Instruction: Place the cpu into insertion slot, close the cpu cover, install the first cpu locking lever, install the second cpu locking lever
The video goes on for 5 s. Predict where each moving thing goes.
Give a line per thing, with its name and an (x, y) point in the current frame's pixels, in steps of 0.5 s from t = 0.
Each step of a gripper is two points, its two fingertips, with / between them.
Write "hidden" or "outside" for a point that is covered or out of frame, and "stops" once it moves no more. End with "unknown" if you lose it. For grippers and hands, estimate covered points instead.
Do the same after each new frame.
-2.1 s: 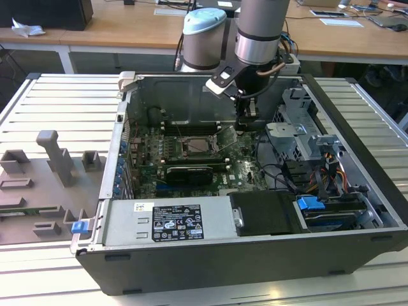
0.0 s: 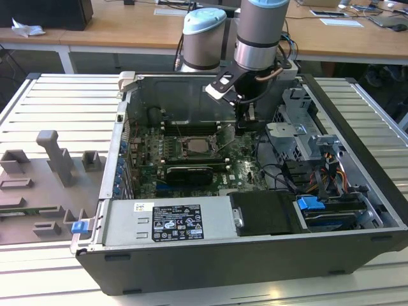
metal CPU cover: (225, 138) (224, 137) (223, 136) (222, 136) (217, 138) (211, 140) (205, 143) (199, 145) stops
gripper: (239, 132)/(239, 132) (237, 132)/(237, 132) (236, 132)/(236, 132) (233, 132)/(233, 132) (230, 132)/(230, 132) (223, 133)/(223, 132) (215, 133)/(215, 133) (211, 136)/(211, 136) (207, 139)/(207, 139) (201, 141)/(201, 141) (195, 142)/(195, 142)

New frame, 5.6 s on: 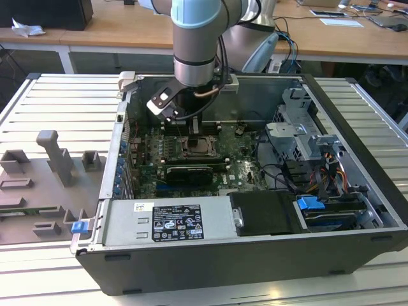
gripper: (193, 144)/(193, 144) (192, 144)/(192, 144) (197, 143)/(197, 142) (199, 143)/(199, 142) (199, 142)/(199, 142) (199, 142)/(199, 142) (199, 142)/(199, 142) (199, 141)/(199, 141) (200, 137)/(200, 137) (200, 128)/(200, 128) (201, 123)/(201, 123)

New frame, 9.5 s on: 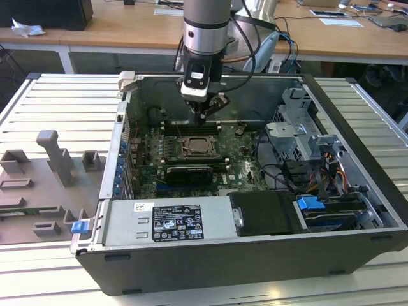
gripper: (200, 123)/(200, 123) (200, 123)/(199, 123) (199, 123)/(199, 123) (199, 123)/(199, 123) (199, 123)/(199, 123) (199, 123)/(198, 123) (198, 124)/(198, 124) (197, 123)/(196, 123) (190, 123)/(189, 123) (183, 123)/(183, 123) (175, 124)/(175, 124)

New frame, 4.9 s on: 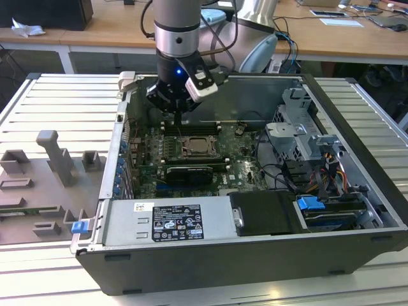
thin metal locking lever: (178, 129) (178, 129) (178, 129) (178, 129) (178, 129) (178, 129) (181, 129) (187, 129) (195, 131) stops
gripper: (177, 124)/(177, 124) (170, 124)/(170, 124) (168, 124)/(168, 124) (168, 122)/(168, 122) (168, 121)/(168, 121) (171, 121)/(171, 121) (177, 121)/(177, 121) (182, 121)/(182, 121) (185, 121)/(185, 121) (190, 120)/(190, 120) (191, 122)/(191, 122)

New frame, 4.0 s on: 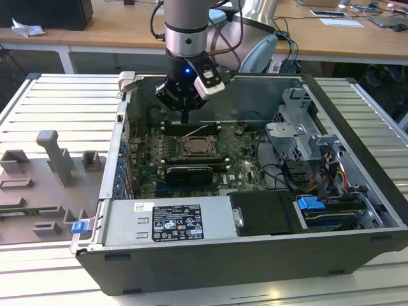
gripper: (185, 121)/(185, 121) (190, 120)/(190, 120) (191, 122)/(191, 122) (194, 125)/(194, 125) (195, 126)/(195, 126) (197, 126)/(197, 126) (198, 126)/(198, 126) (199, 126)/(199, 126) (200, 127)/(200, 127) stops

